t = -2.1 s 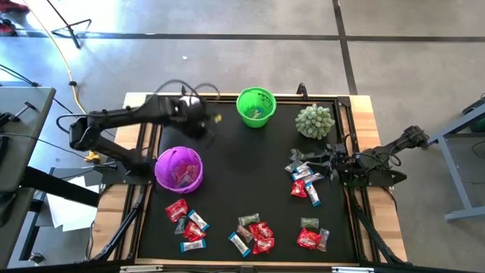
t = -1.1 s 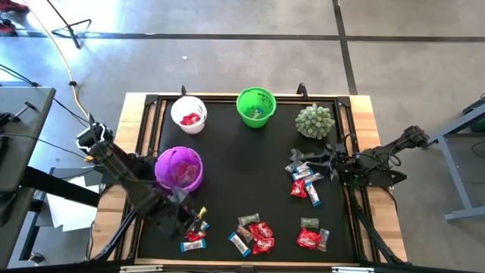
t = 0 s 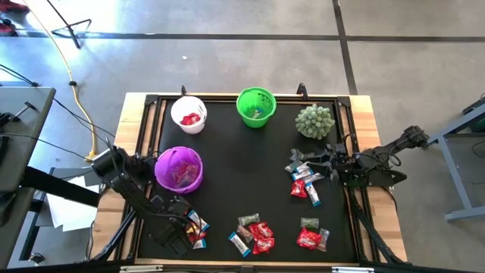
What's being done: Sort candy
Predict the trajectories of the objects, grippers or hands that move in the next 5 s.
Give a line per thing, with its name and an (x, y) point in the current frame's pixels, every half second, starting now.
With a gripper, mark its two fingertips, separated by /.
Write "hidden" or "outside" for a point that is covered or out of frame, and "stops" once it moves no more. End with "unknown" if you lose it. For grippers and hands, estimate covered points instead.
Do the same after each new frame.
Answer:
red candy packet: hidden hidden hidden hidden hidden hidden (173, 188) (174, 166) (176, 129) (178, 93) (189, 118)
left gripper: (184, 212)/(168, 221) (184, 211)/(168, 220) (183, 211)/(169, 220) (183, 210)/(169, 219) (178, 213)/(174, 217) (176, 202)/(171, 206) (174, 191)/(169, 196) (173, 165)/(171, 170) (174, 129)/(174, 134) (175, 93)/(178, 99) (186, 105)/(193, 114)

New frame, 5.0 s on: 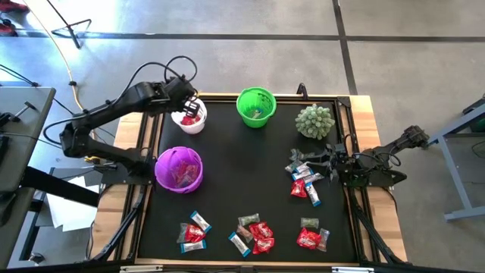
red candy packet: (194, 234) (194, 234) (194, 234) (194, 234) (194, 234) (194, 234) (194, 234) hidden (198, 233) (201, 229) (207, 224)
left gripper: (186, 105)/(193, 114) (185, 102)/(193, 113) (187, 105)/(193, 118) (194, 144)/(192, 157) (196, 191)/(186, 202) (197, 218)/(184, 227) (200, 226)/(186, 236) (201, 228)/(187, 238) (199, 230)/(191, 236) (201, 227)/(196, 232) (206, 222)/(202, 227)

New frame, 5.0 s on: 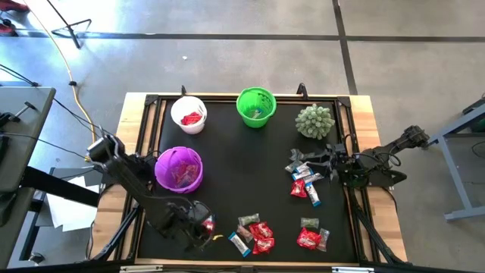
red candy packet: (207, 224) (202, 178) (197, 133) (194, 114) (190, 102) hidden hidden hidden hidden (193, 118) (193, 118)
left gripper: (206, 222)/(202, 227) (201, 177)/(198, 183) (195, 132)/(195, 138) (191, 111)/(193, 116) (187, 99)/(191, 103) (187, 96)/(190, 103) (192, 104)/(193, 115) (196, 112)/(196, 126) (201, 150)/(196, 163) (205, 196)/(196, 206) (205, 213)/(193, 223)

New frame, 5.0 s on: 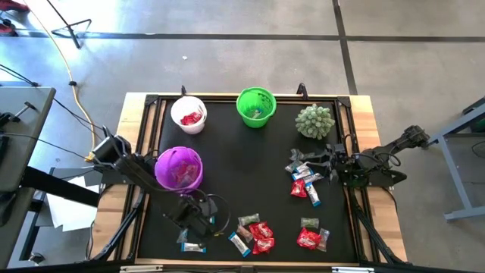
blue and white candy bar: (202, 218) hidden hidden hidden hidden hidden hidden hidden (200, 144) hidden hidden
left gripper: (205, 213)/(193, 223) (207, 215)/(196, 225) (208, 214)/(198, 225) (207, 214)/(198, 224) (204, 217)/(200, 221) (208, 215)/(204, 219) (206, 202)/(202, 206) (202, 168)/(199, 173) (200, 135)/(199, 140) (211, 104)/(212, 110) (232, 88)/(235, 92)

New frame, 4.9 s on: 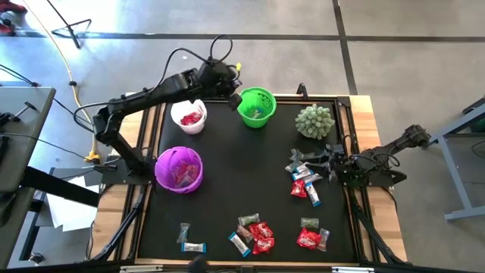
left gripper: (230, 88)/(232, 93) (244, 87)/(246, 92) (240, 90)/(245, 100) (222, 114)/(223, 125) (206, 153)/(201, 163) (204, 185)/(197, 194) (202, 216)/(193, 225) (200, 236)/(190, 245) (199, 240)/(190, 249) (197, 244)/(191, 250) (204, 242)/(200, 246)

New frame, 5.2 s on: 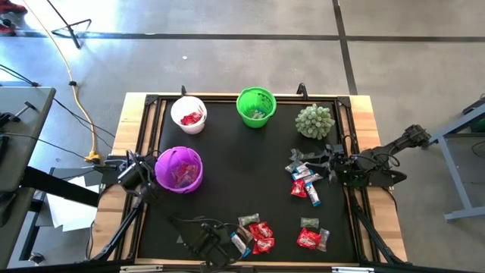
blue and white candy bar: hidden hidden hidden hidden hidden (264, 99) (259, 111) hidden (258, 114) stops
left gripper: (209, 240)/(205, 245) (238, 212)/(235, 217) (258, 175)/(256, 180) (260, 131)/(260, 136) (259, 104)/(260, 109) (258, 94)/(263, 103) (250, 96)/(254, 106) (247, 115)/(248, 126) (250, 160)/(246, 171) (224, 201)/(218, 210) (204, 234)/(195, 242)

